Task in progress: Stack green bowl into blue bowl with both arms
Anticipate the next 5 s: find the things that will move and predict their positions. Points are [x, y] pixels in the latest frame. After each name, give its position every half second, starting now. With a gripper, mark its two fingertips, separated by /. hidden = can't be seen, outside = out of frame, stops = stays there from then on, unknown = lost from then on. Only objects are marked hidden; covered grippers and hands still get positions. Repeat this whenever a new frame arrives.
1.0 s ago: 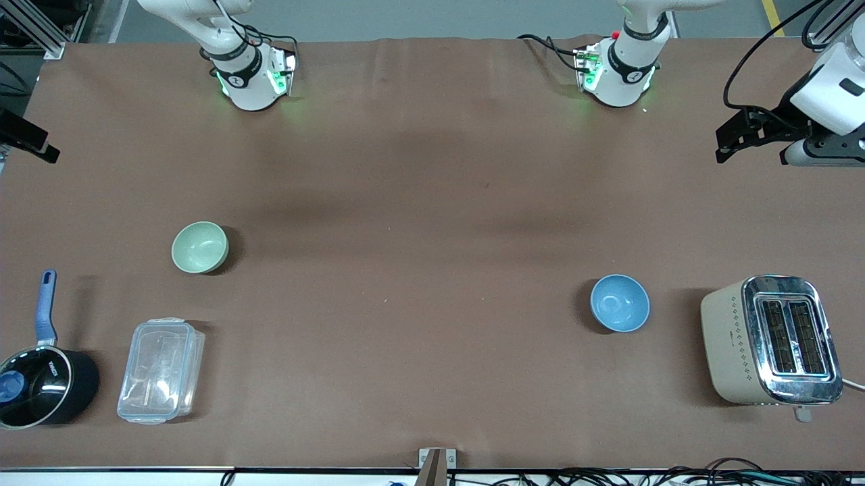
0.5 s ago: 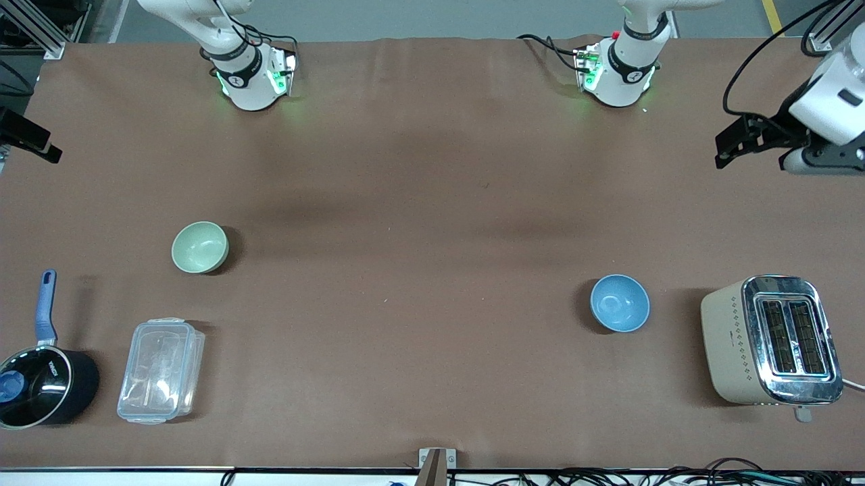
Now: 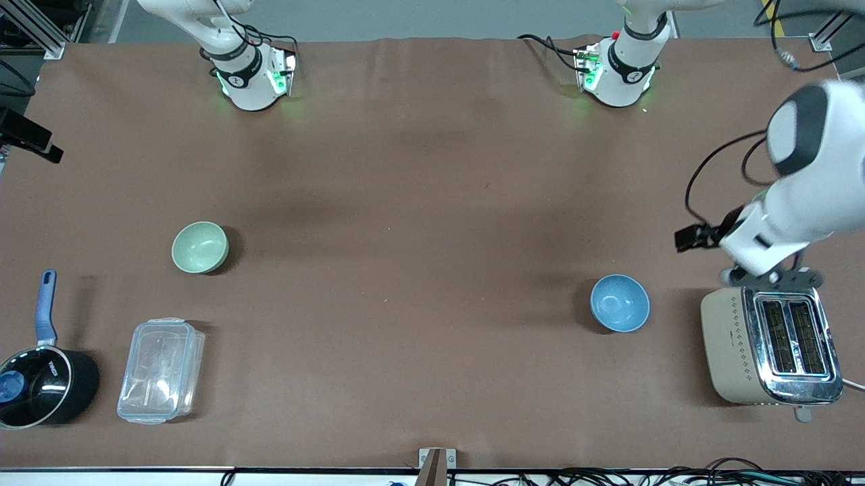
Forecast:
green bowl: [200, 247] [200, 247] [200, 247] [200, 248] [201, 249] [201, 251] [252, 255] [321, 260] [399, 245] [435, 237] [437, 249]
blue bowl: [620, 302] [620, 302] [615, 302] [569, 292] [512, 279] [454, 265] [436, 260] stops
robot's left gripper: [680, 248]/[729, 250] [634, 295]/[672, 296] [630, 302]/[646, 303] [627, 310]/[629, 310] [547, 287]/[548, 288] [476, 264]/[478, 264] [453, 254]/[455, 254] [446, 265]/[461, 264] [544, 293]/[587, 283] [653, 272]/[701, 263] [682, 248]/[735, 242]
robot's right gripper: [2, 151]/[59, 158] [75, 200]/[119, 207] [126, 228]/[162, 234] [152, 241]/[185, 246] [169, 247]/[184, 249] [181, 249]/[182, 249] [159, 250]/[161, 250] [281, 250]/[283, 251] [373, 236]/[375, 237] [413, 226]/[414, 226] [412, 239]/[414, 240]

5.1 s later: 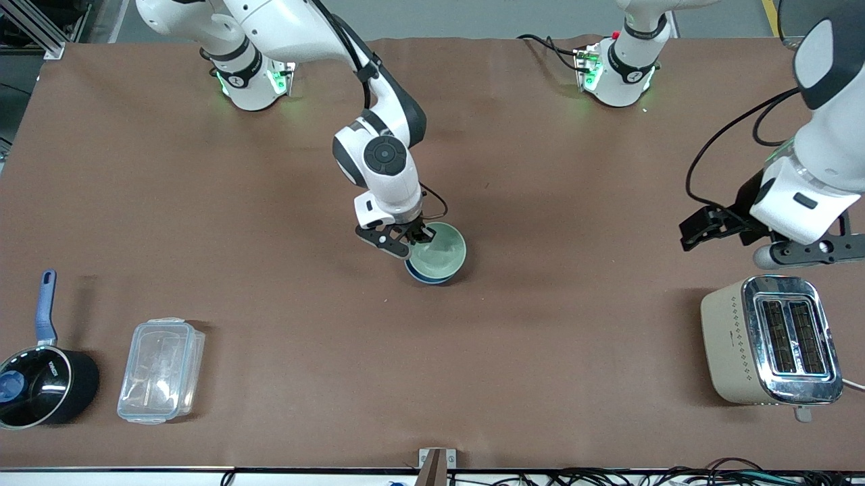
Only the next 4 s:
robot's left gripper: [686, 245]/[740, 240] [708, 207]/[768, 208] [730, 177]/[790, 175] [738, 167]/[799, 165] [734, 167]/[795, 165] [730, 166]/[790, 166] [728, 166]/[787, 166] [716, 165]/[775, 166] [716, 165]/[774, 165]
robot's right gripper: [412, 240]/[414, 241] [407, 246]/[408, 247] [407, 246]/[408, 247] [415, 239]/[416, 240] [402, 240]/[417, 248] [340, 247]/[373, 268] [177, 232]/[219, 251] [38, 174]/[91, 186] outside/[52, 159]

